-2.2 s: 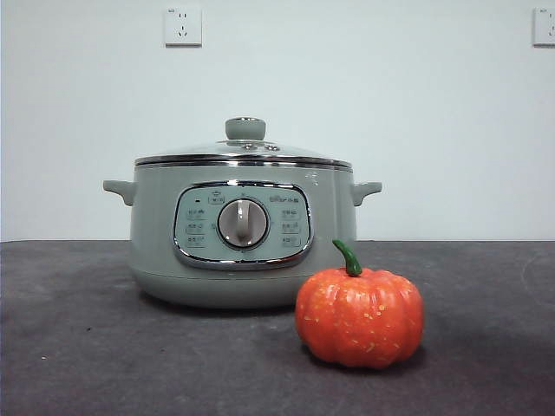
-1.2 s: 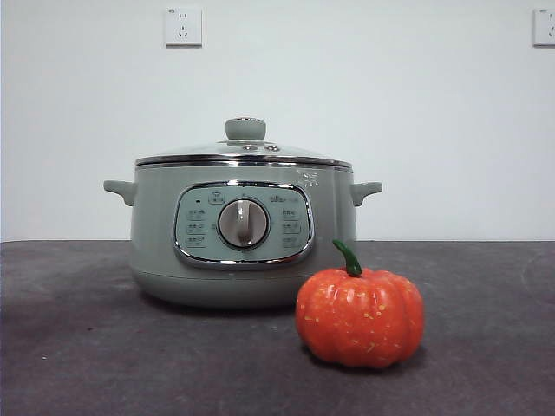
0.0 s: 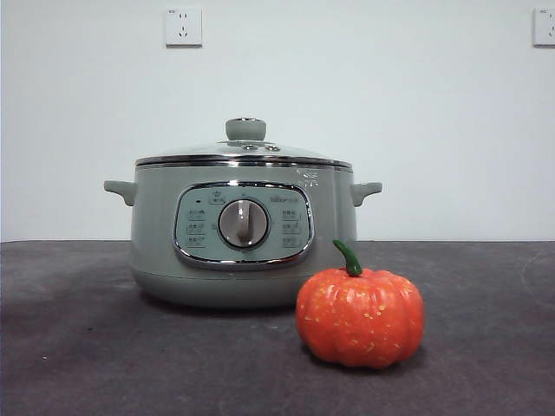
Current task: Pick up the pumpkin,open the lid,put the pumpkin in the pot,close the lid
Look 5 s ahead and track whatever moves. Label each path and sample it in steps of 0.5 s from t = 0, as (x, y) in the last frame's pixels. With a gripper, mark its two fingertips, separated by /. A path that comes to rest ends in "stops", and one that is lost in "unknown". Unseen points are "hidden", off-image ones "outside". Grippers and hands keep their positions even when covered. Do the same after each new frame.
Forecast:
orange pumpkin: (360, 315) (360, 315) (360, 315) (361, 316) (367, 289) (396, 125) (442, 5) (458, 0) (461, 0) (466, 0) (447, 0)
glass pot lid with green knob: (244, 149) (244, 149) (244, 149) (244, 149) (244, 149) (244, 149) (244, 149) (244, 149) (245, 149) (245, 147) (218, 101)
left gripper: outside outside outside outside outside (36, 3)/(78, 0) (124, 46)/(172, 28) (206, 114)/(258, 97) (229, 139)/(269, 132) (231, 137)/(265, 134) (205, 84)/(238, 83)
right gripper: outside (388, 49)/(446, 128) (346, 177)/(416, 212) (323, 279)/(401, 280) (321, 297)/(405, 280) (347, 121)/(437, 125) outside outside outside outside outside

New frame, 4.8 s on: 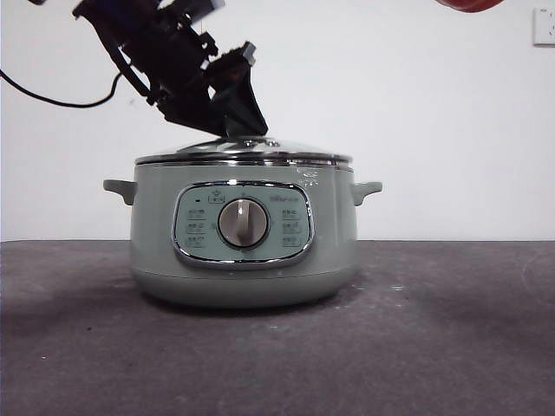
orange pumpkin: (468, 0) (408, 2) (264, 85) (255, 192) hidden hidden hidden hidden hidden hidden hidden
glass pot lid with green knob: (244, 146) (176, 26) hidden hidden hidden hidden (171, 28) (222, 91) (241, 135) (242, 145) (247, 149)
left gripper: (230, 135)/(264, 133) (165, 0)/(196, 0) outside outside outside outside outside (217, 76)/(250, 71) (227, 119)/(261, 115) (230, 135)/(263, 131) (231, 139)/(269, 134)
right gripper: outside outside (229, 78)/(299, 92) (226, 194)/(290, 198) (242, 176)/(308, 178) (315, 22)/(371, 25) outside outside outside outside outside

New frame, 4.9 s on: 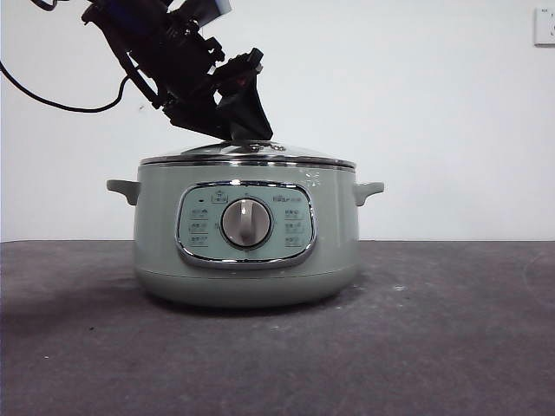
left gripper: (234, 140)/(269, 137) (221, 134)/(268, 125) (141, 5)/(186, 0) outside outside outside outside outside outside outside outside

